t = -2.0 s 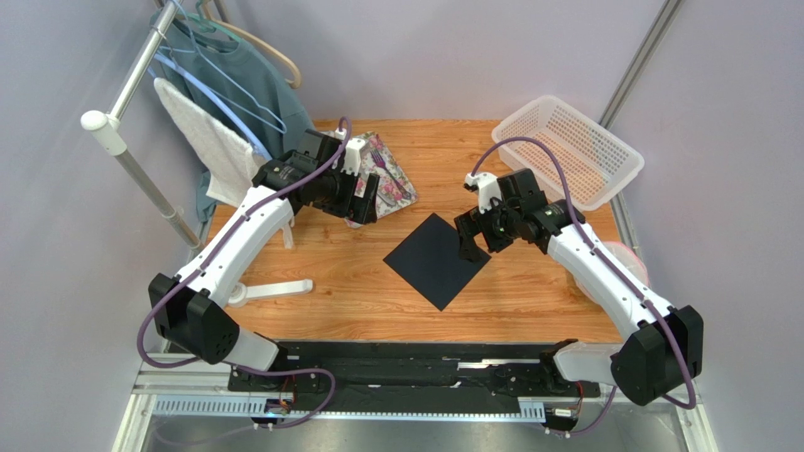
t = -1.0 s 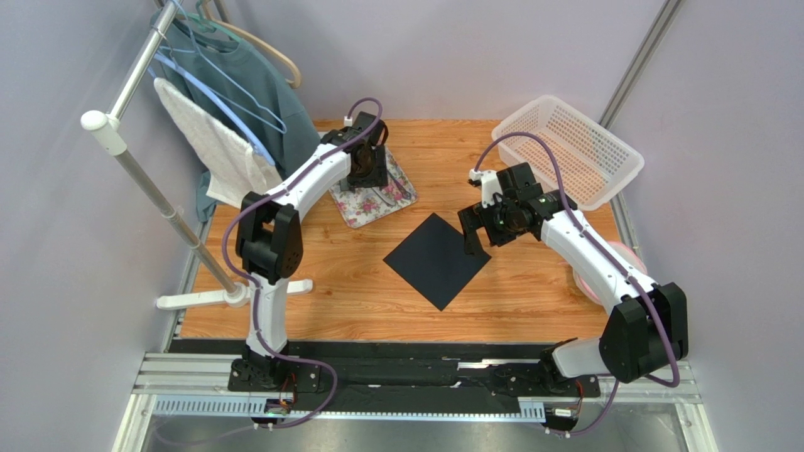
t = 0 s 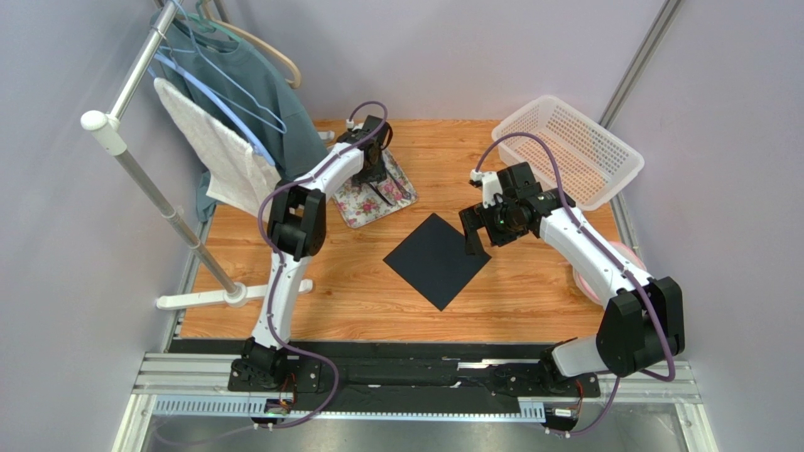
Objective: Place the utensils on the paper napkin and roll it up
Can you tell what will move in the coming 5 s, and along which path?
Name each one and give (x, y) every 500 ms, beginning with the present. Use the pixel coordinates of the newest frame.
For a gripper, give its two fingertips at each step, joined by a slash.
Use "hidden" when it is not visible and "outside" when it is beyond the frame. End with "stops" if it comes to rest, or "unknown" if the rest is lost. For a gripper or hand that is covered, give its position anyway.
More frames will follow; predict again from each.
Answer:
silver table knife: (372, 177) (369, 183) (368, 187) (375, 196) (379, 196) (379, 195) (379, 196) (379, 196) (396, 209) (423, 225) (434, 226)
robot's left gripper: (361, 185)/(377, 182) (371, 186)/(371, 186) (369, 190)/(369, 190) (375, 187)/(375, 187) (375, 196)/(381, 195) (371, 196)/(390, 196) (372, 202)/(388, 202) (381, 202)/(381, 202) (398, 211)/(398, 211) (428, 228)/(428, 228) (439, 225)/(439, 225)
robot's right gripper: (468, 252)/(498, 239) (468, 251)/(497, 239) (467, 252)/(495, 239) (472, 253)/(489, 247) (473, 259)/(478, 258) (473, 273)/(476, 273) (474, 282)/(476, 282) (473, 274)/(481, 274) (483, 240)/(511, 241) stops

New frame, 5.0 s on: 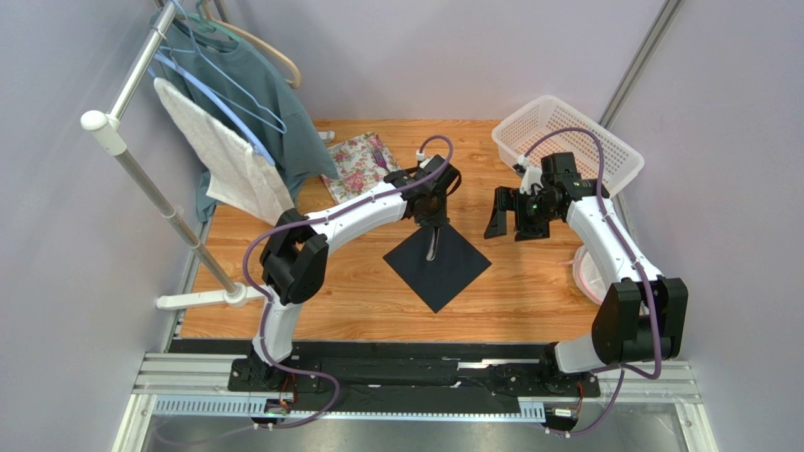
silver table knife: (435, 226) (435, 232) (435, 238) stops
robot's left gripper: (439, 225)/(439, 225) (438, 233)/(438, 233) (437, 240)/(437, 240) (436, 244)/(436, 244) (434, 244)/(437, 244) (433, 244)/(440, 244) (427, 215)/(444, 216) (380, 170)/(403, 169) (379, 170)/(392, 168) (375, 166)/(388, 163) (382, 165)/(395, 162)
robot's right gripper: (486, 236)/(514, 239) (487, 234)/(515, 237) (487, 235)/(515, 239) (486, 235)/(514, 239) (486, 235)/(514, 239) (486, 235)/(514, 239) (484, 228)/(511, 232) (474, 193)/(501, 195) (477, 201)/(506, 203) (478, 208)/(507, 210) (477, 210)/(506, 213)

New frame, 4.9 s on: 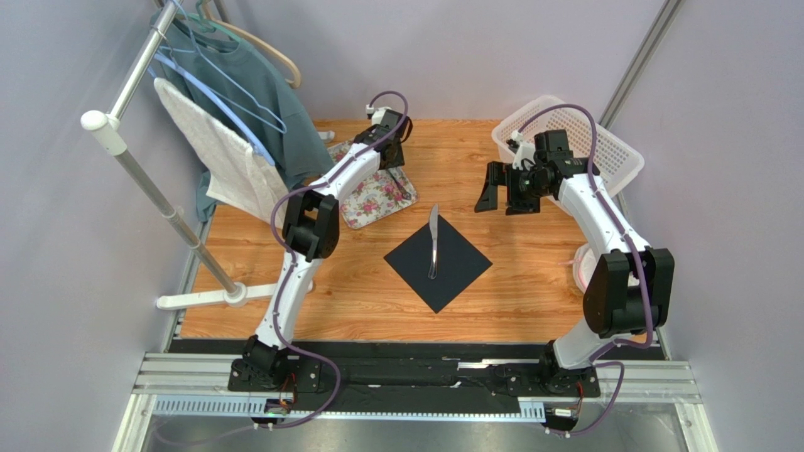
purple metallic fork: (391, 176) (391, 176) (389, 176) (385, 177) (381, 177) (403, 191) (437, 235) (443, 239) stops
robot's left gripper: (381, 165)/(395, 162) (383, 170)/(396, 166) (383, 175)/(389, 173) (381, 179)/(382, 179) (378, 181)/(378, 181) (405, 184)/(405, 184) (443, 236)/(443, 236) (444, 238)/(444, 238) (441, 239)/(441, 239) (436, 238)/(443, 238) (412, 189)/(446, 195)
robot's right gripper: (477, 210)/(506, 212) (477, 210)/(506, 213) (476, 209)/(505, 213) (479, 208)/(507, 213) (477, 208)/(505, 213) (479, 209)/(506, 215) (487, 216)/(515, 223) (486, 223)/(514, 230) (486, 222)/(513, 230) (485, 222)/(512, 230) (481, 225)/(497, 231)

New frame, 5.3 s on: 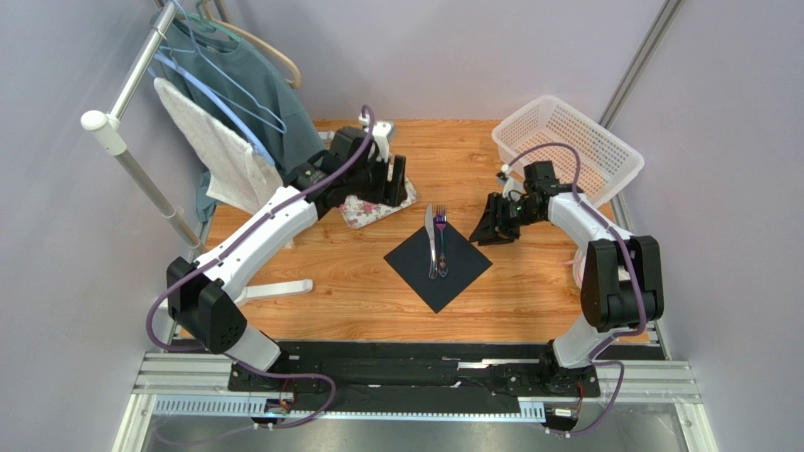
robot's left gripper: (381, 190)/(407, 197) (404, 235)/(404, 235) (402, 249)/(402, 249) (404, 251)/(404, 251) (402, 253)/(402, 253) (402, 252)/(402, 252) (408, 237)/(408, 237) (387, 188)/(408, 217) (427, 278)/(424, 310) (445, 300)/(440, 313) (443, 305)/(439, 315)
robot's right gripper: (470, 240)/(477, 242) (447, 231)/(451, 232) (425, 216)/(426, 216) (421, 215)/(422, 215) (422, 217)/(422, 217) (423, 217)/(424, 217) (417, 195)/(419, 196) (448, 157)/(473, 148) (467, 226)/(492, 220) (476, 231)/(496, 237) (480, 230)/(499, 237)

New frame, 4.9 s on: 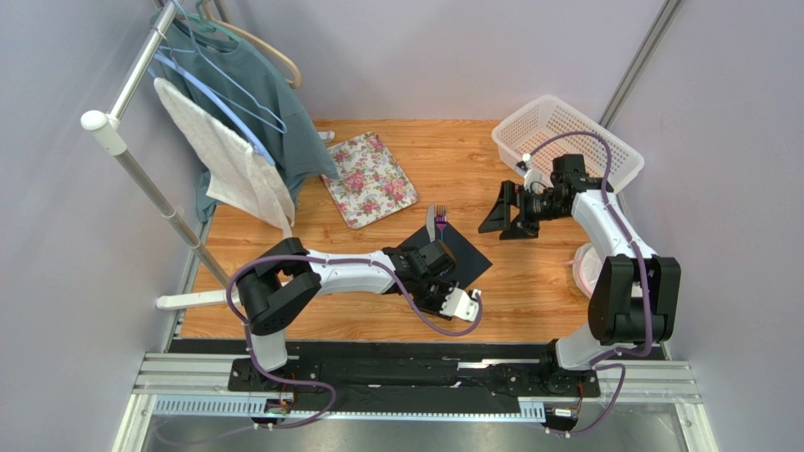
robot's left gripper: (443, 305)/(439, 315) (441, 306)/(436, 318) (438, 310)/(435, 318) (438, 311)/(438, 311) (437, 317)/(437, 317) (440, 290)/(440, 290) (446, 272)/(446, 272) (447, 257)/(447, 257) stops
robot's right gripper: (479, 230)/(499, 237) (480, 230)/(498, 236) (480, 231)/(498, 238) (480, 230)/(498, 238) (481, 230)/(499, 237) (479, 240)/(498, 248) (481, 247)/(493, 255) (479, 250)/(487, 258) (464, 264)/(465, 264) (454, 271)/(454, 271) (452, 277)/(452, 277)

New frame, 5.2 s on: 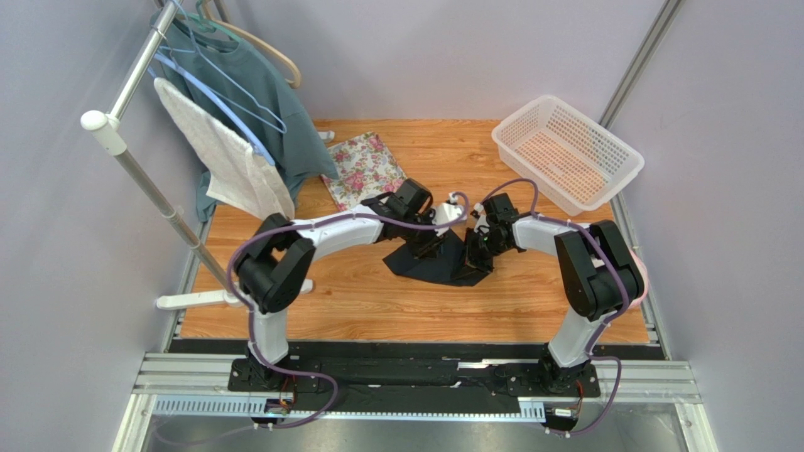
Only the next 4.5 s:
robot's left gripper: (433, 249)/(436, 256) (426, 277)/(428, 278) (432, 279)/(432, 279) (423, 280)/(423, 280) (423, 280)/(423, 280) (423, 280)/(423, 280) (422, 279)/(422, 279) (422, 279)/(422, 279) (422, 279)/(422, 279) (412, 282)/(412, 282)

